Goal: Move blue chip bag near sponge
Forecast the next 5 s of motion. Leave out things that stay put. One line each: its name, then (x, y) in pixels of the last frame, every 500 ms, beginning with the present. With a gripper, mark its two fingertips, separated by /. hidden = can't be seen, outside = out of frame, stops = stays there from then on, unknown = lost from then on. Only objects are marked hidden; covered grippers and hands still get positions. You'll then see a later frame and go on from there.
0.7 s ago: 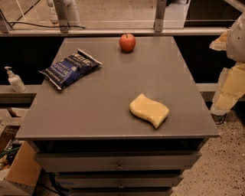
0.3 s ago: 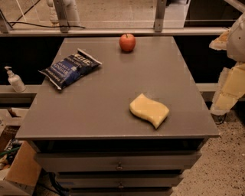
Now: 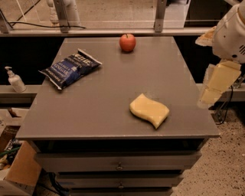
blue chip bag: (70, 69) (70, 69) (70, 69) (70, 69) (70, 69) (70, 69) (70, 69) (70, 69) (70, 68) (72, 67) (78, 68)
robot gripper with yellow fingers: (203, 106)/(197, 42) (175, 89)/(170, 31) (149, 78)/(145, 25) (126, 77)/(123, 30) (110, 75)/(107, 33) (97, 74)/(95, 33) (84, 73)/(83, 34) (79, 80)/(78, 43) (77, 78)/(76, 53) (78, 72)/(78, 61) (83, 69)/(83, 63)

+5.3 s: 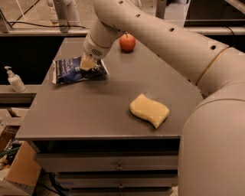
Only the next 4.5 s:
blue chip bag: (80, 70) (96, 67) (113, 67) (125, 71) (135, 76) (144, 82) (146, 84) (145, 85) stops
robot gripper with yellow fingers: (84, 70)/(85, 65) (100, 65)/(100, 60) (117, 64)/(117, 60) (130, 68)/(130, 63) (139, 77)/(140, 72) (148, 85)/(149, 79) (150, 86)/(151, 80) (149, 88)/(150, 79) (145, 93)/(149, 74) (144, 101)/(156, 64)

